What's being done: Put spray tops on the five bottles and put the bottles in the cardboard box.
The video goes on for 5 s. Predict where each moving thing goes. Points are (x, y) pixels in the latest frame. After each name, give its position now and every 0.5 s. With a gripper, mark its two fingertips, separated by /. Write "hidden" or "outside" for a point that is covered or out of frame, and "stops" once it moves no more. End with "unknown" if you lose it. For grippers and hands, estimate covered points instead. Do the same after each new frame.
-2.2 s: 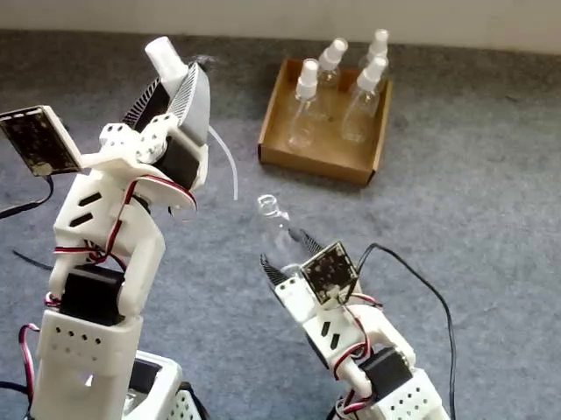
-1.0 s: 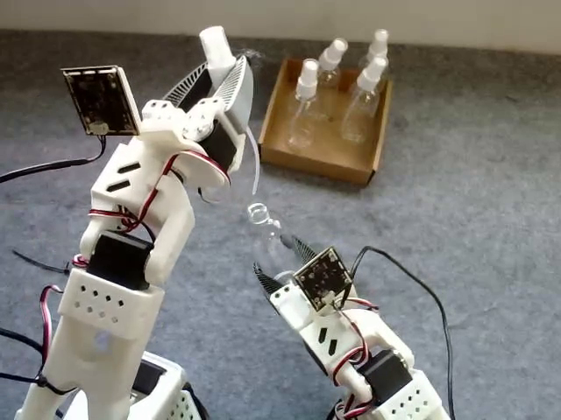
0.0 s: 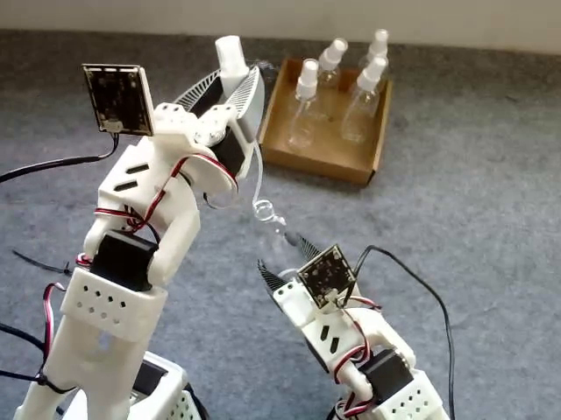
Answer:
white spray top: (235, 72) (245, 82) (263, 110) (277, 133) (279, 142) (277, 149) (276, 161) (295, 157) (299, 160) (292, 163) (284, 166)
clear plastic bottle: (279, 243) (279, 243) (284, 238) (296, 222) (294, 218) (293, 219) (294, 217) (300, 216) (299, 220) (295, 223) (291, 225)
left gripper: (230, 67)/(258, 66) (240, 79)/(267, 78) (259, 109)/(285, 109) (273, 134)/(299, 133) (274, 142)/(301, 143) (272, 148)/(299, 150) (269, 156)/(297, 163) (274, 174)/(306, 185) (267, 155)/(303, 168) (268, 145)/(305, 158) (275, 147)/(305, 156)
right gripper: (259, 260)/(287, 233) (260, 260)/(287, 233) (264, 254)/(292, 228) (273, 235)/(305, 213) (268, 235)/(301, 208) (266, 237)/(299, 207) (268, 238)/(301, 207) (274, 240)/(311, 205) (272, 239)/(309, 211) (267, 238)/(305, 215) (263, 241)/(299, 216)

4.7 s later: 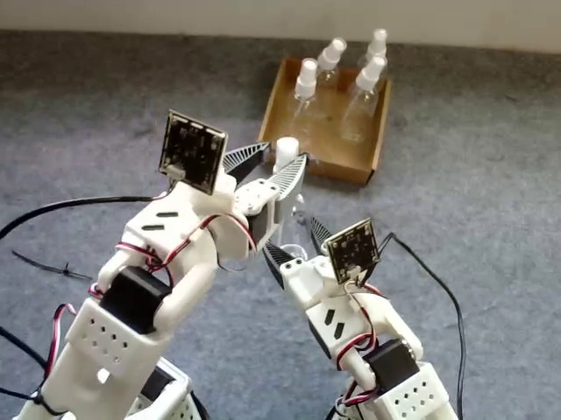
white spray top: (286, 165) (284, 167) (286, 168) (286, 170) (289, 168) (291, 167) (287, 170) (301, 164) (303, 162) (294, 165) (283, 172)
clear plastic bottle: (292, 224) (291, 226) (291, 225) (291, 225) (292, 224) (293, 225) (295, 226) (306, 219) (309, 218) (303, 218) (297, 219)
left gripper: (270, 144)/(307, 155) (276, 150)/(305, 159) (272, 162)/(306, 174) (266, 167)/(308, 183) (248, 164)/(291, 179) (222, 162)/(265, 172) (175, 163)/(219, 164) (155, 200)/(192, 197) (156, 202)/(193, 199) stops
right gripper: (264, 238)/(303, 216) (262, 242)/(298, 216) (263, 242)/(301, 217) (263, 241)/(303, 218) (264, 235)/(304, 216) (266, 230)/(306, 214) (269, 232)/(308, 212) (280, 226)/(320, 207) (281, 225)/(323, 205) (275, 220)/(318, 200) (270, 217)/(313, 198)

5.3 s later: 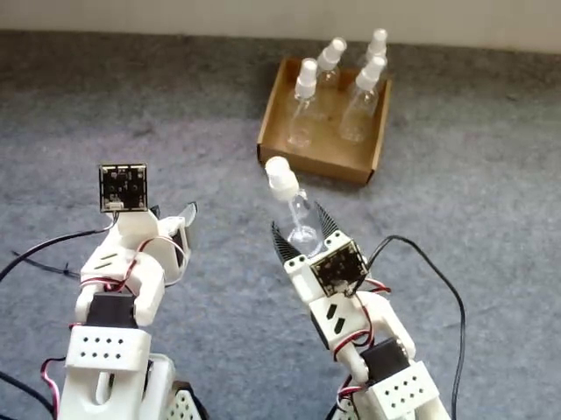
white spray top: (282, 180) (330, 155) (345, 64) (351, 72) (357, 78) (363, 84) (366, 87) (370, 87) (373, 93) (376, 110) (378, 117)
clear plastic bottle: (299, 222) (340, 202) (347, 116) (347, 122) (351, 127) (356, 131) (359, 134) (361, 133) (361, 137) (360, 145) (359, 149)
right gripper: (273, 221)/(316, 202) (316, 205)/(355, 192) (327, 134)/(366, 122) (326, 125)/(367, 119) (330, 126)/(371, 123) (334, 129)/(375, 128) (337, 131)/(377, 130) (339, 129)/(380, 130) (340, 129)/(384, 129) (341, 129)/(391, 129) (342, 129)/(400, 132)

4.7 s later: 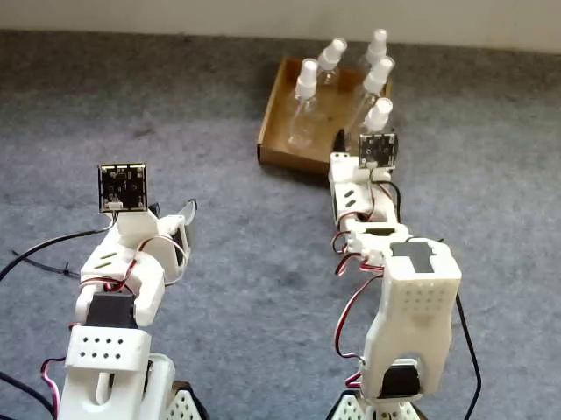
white spray top: (378, 116) (378, 117) (400, 128) (415, 126) (395, 103) (379, 92) (372, 90) (368, 88) (364, 77) (359, 63) (358, 75)
clear plastic bottle: (359, 149) (359, 149) (361, 146) (362, 141) (359, 135) (355, 132) (350, 130) (348, 127) (349, 119) (351, 110) (354, 120)
clear bottle with spray top: (366, 100) (364, 98) (365, 99) (365, 99) (358, 97) (353, 95) (351, 94) (349, 92) (350, 92) (352, 91) (347, 95)
right gripper: (342, 129)/(394, 129) (342, 129)/(410, 136) (344, 123)/(422, 138) (350, 115)/(422, 130) (349, 110)/(400, 115) (344, 109)/(384, 107) (338, 109)/(378, 104) (334, 108)/(374, 100) (332, 104)/(372, 92) (330, 98)/(370, 82) (334, 106)/(371, 89)

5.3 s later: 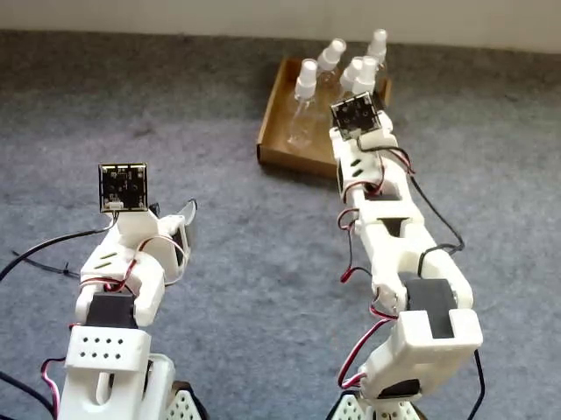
white spray top: (366, 78) (365, 85) (382, 81) (402, 90) (406, 98) stops
clear bottle with spray top: (326, 80) (325, 78) (325, 78) (325, 77) (320, 72) stops
left gripper: (157, 204)/(194, 199) (157, 204)/(194, 199) (157, 204)/(194, 199) (157, 204)/(194, 199) (156, 201)/(194, 198) (157, 201)/(194, 198) (157, 201)/(195, 199) (152, 227)/(187, 227) (147, 260)/(178, 262) stops
right gripper: (337, 108)/(376, 92) (337, 111)/(375, 96) (337, 111)/(394, 87) (337, 111)/(402, 86) (351, 110)/(416, 91) (390, 104)/(456, 95) (410, 155)/(458, 160) (397, 162)/(438, 170) (377, 155)/(416, 163) (380, 134)/(415, 150) (391, 104)/(422, 127)

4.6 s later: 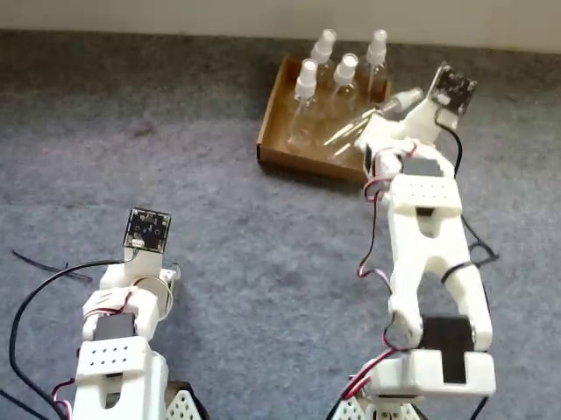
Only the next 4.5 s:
white spray top: (406, 100) (406, 100) (406, 100) (404, 103) (404, 102) (397, 110) (394, 113) (393, 113) (393, 111) (394, 108)
clear plastic bottle: (357, 132) (357, 132) (357, 132) (352, 133) (350, 134) (345, 138) stops
right gripper: (381, 129)/(415, 147) (394, 98)/(423, 123) (398, 96)/(421, 124) (386, 102)/(408, 126) (391, 99)/(408, 122) (385, 101)/(404, 123) (380, 102)/(399, 123) (377, 106)/(395, 126) (380, 105)/(396, 123) (383, 102)/(398, 121)

